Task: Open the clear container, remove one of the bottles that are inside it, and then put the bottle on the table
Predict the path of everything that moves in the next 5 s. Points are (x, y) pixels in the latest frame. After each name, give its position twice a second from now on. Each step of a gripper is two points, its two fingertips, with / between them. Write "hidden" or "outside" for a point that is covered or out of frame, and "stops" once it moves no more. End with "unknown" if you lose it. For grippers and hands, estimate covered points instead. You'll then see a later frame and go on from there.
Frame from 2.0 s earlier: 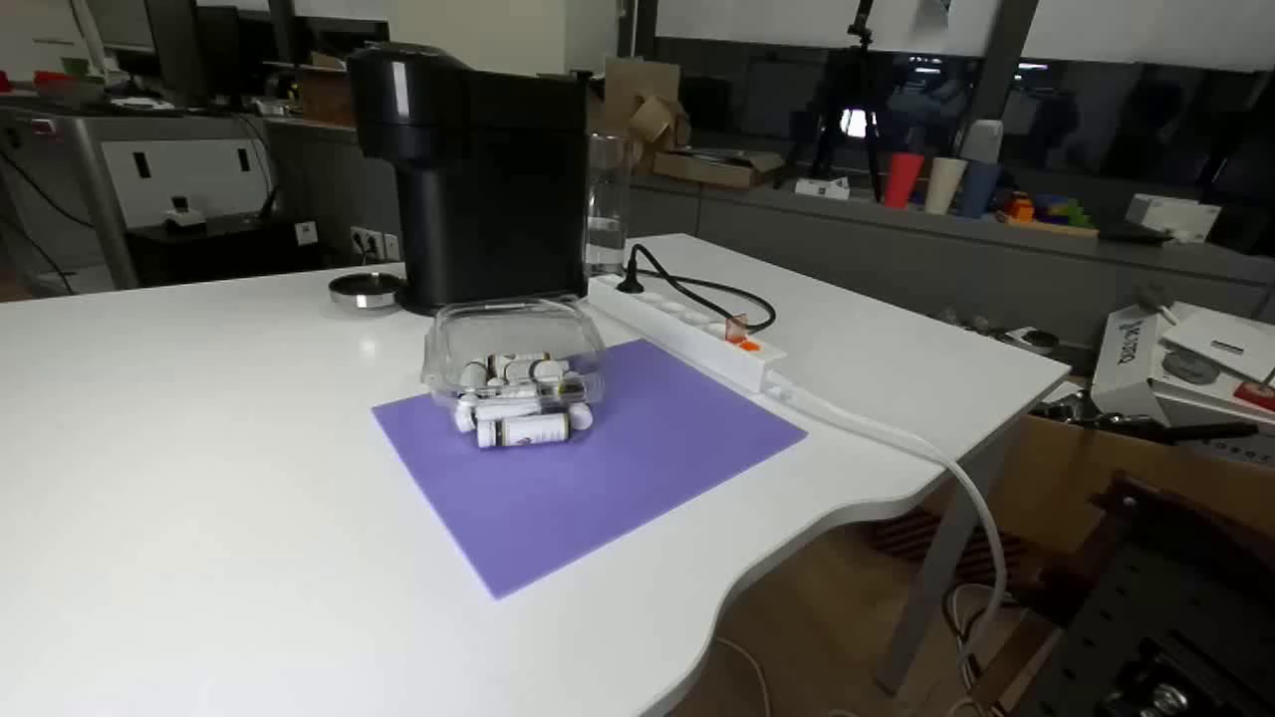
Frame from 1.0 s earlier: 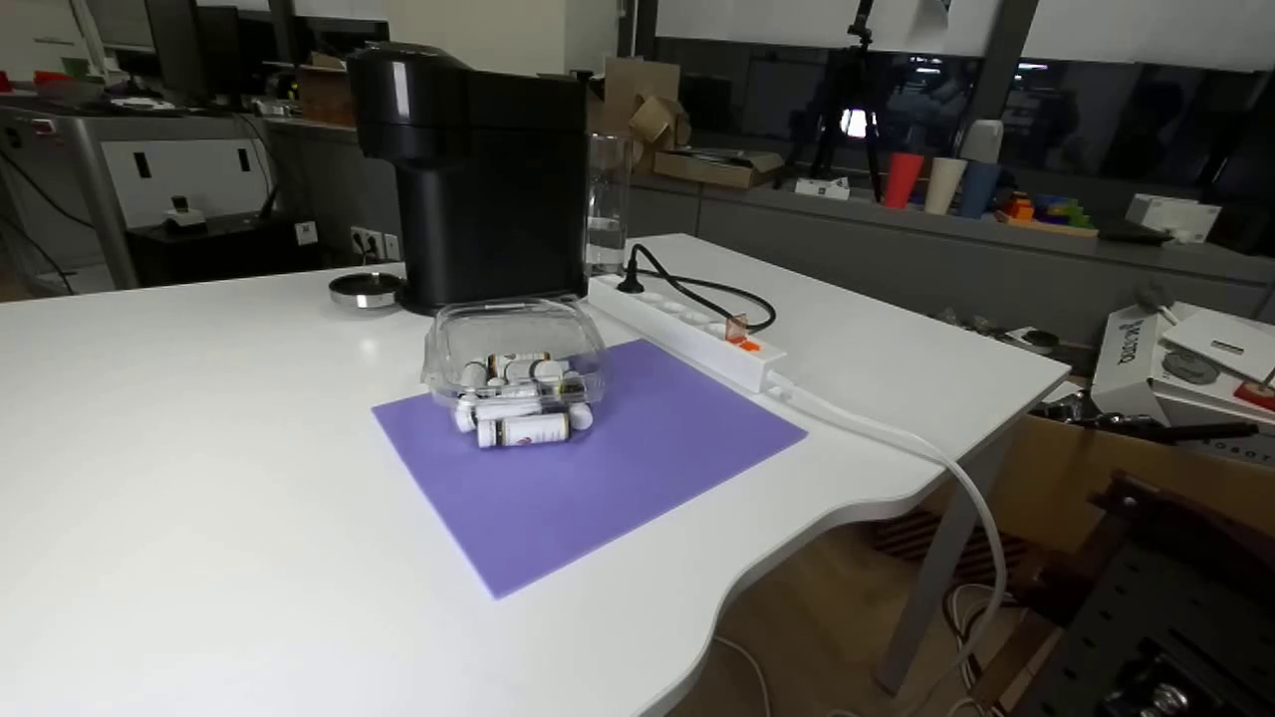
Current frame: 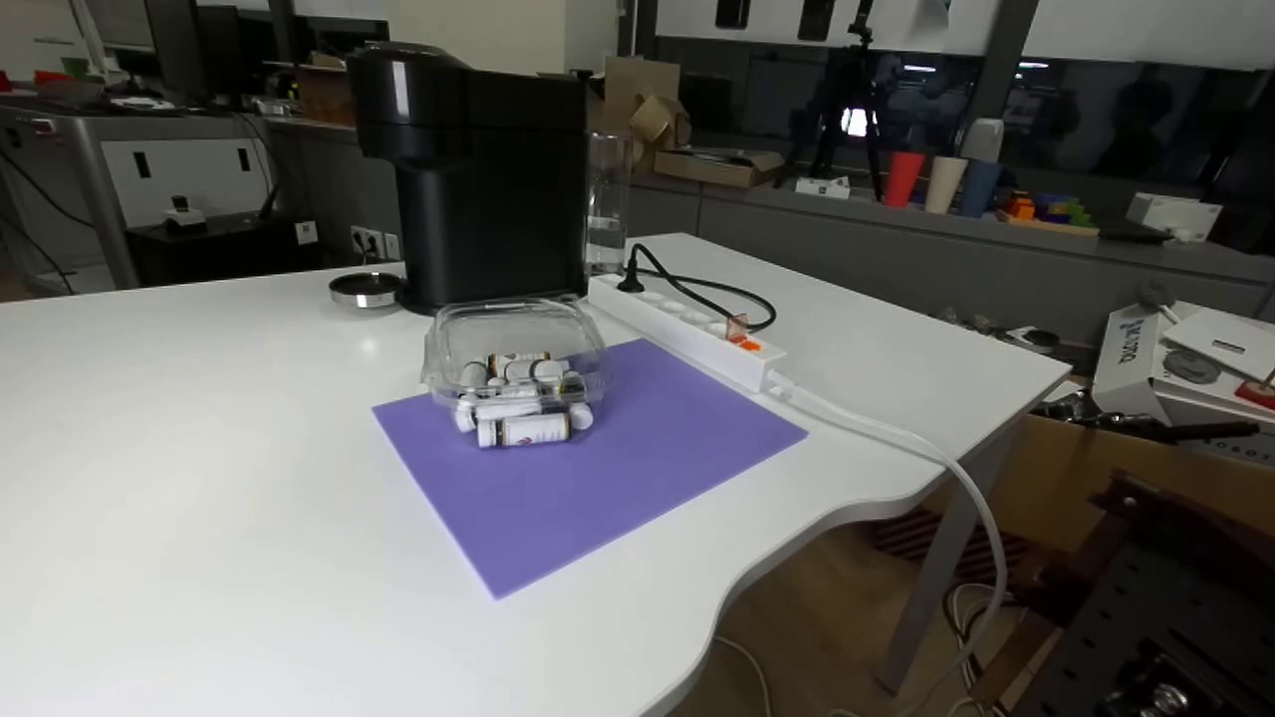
clear plastic container lid: (512, 333) (512, 333) (512, 333) (512, 333) (512, 333) (512, 333) (512, 333) (509, 327) (505, 320) (501, 312) (482, 299)
robot gripper: (731, 26)/(813, 38) (720, 42)/(797, 52) (678, 108)/(735, 112) (637, 179)/(676, 180) (631, 214)/(671, 212) (605, 261)/(643, 255) (568, 283)/(610, 277) (546, 284)/(597, 285) (531, 280)/(590, 290) (513, 275)/(581, 293) (464, 251)/(548, 266)

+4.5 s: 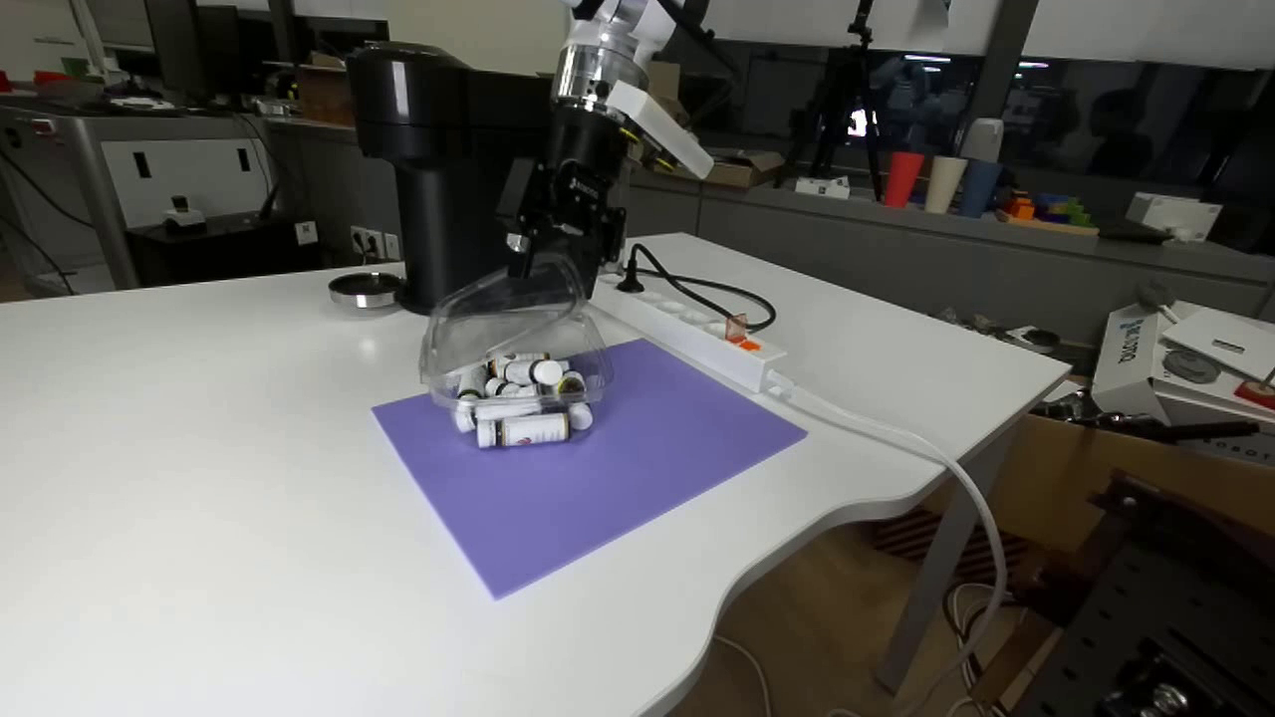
clear plastic container lid: (502, 313) (483, 300) (465, 287) (416, 322) (362, 366) (313, 406) stops
robot gripper: (516, 277)/(584, 295) (467, 253)/(550, 268) (419, 228)/(516, 241) (409, 215)/(505, 227) (404, 202)/(497, 214) (404, 193)/(494, 205) (452, 225)/(544, 237) (463, 302)/(555, 291) (482, 361)/(558, 330) (503, 381)/(560, 359) (540, 382)/(564, 368)

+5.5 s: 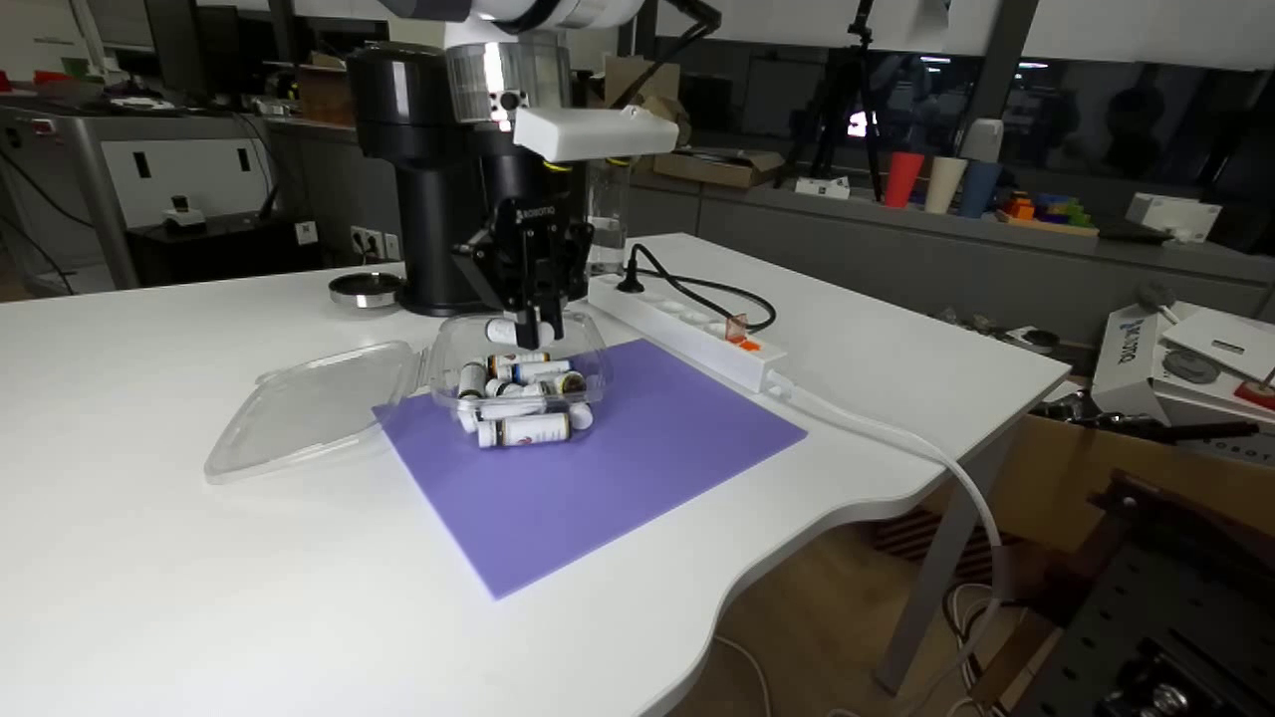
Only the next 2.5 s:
small white bottle: (520, 333) (591, 313) (663, 293) (682, 323) (654, 358) (645, 372)
robot gripper: (530, 347)/(554, 335) (599, 328)/(624, 317) (668, 310)/(693, 300) (685, 343)/(711, 333) (652, 369)/(686, 360) (624, 361)/(683, 349)

